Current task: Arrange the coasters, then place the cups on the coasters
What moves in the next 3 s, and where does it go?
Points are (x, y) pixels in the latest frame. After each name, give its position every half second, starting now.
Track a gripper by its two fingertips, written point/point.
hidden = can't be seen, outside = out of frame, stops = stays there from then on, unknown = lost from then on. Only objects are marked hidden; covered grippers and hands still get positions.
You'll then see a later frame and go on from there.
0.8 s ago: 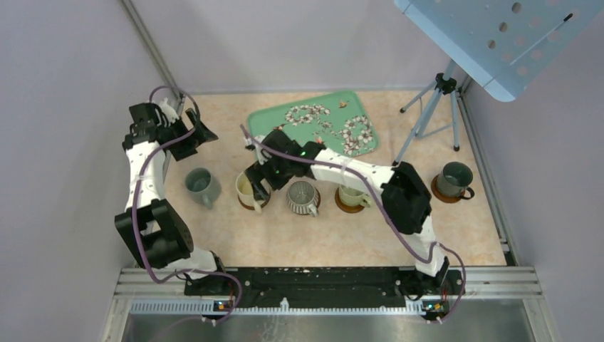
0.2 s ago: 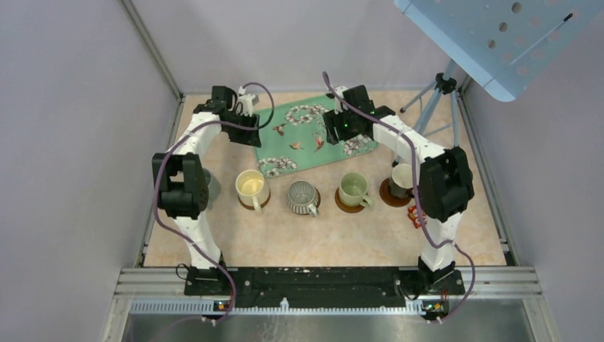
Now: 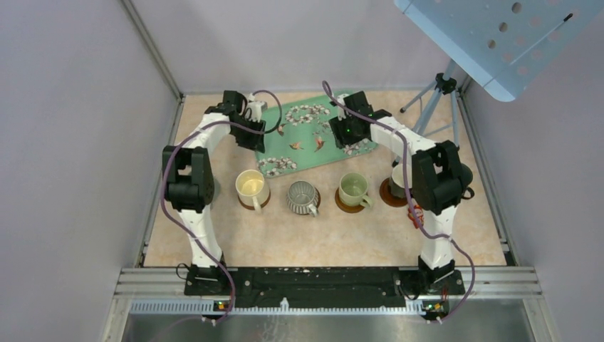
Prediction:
robot's left gripper: (257, 149)/(264, 151) (257, 146)/(263, 147) (253, 134)/(260, 136) (252, 121)/(260, 124) (256, 112)/(264, 115) (256, 110)/(271, 116) (243, 82)/(265, 93)
robot's right gripper: (338, 145)/(349, 140) (356, 148)/(356, 148) (350, 156)/(350, 156) (347, 163)/(347, 163) (342, 168)/(342, 167) (343, 159)/(344, 159) (328, 142)/(342, 133)

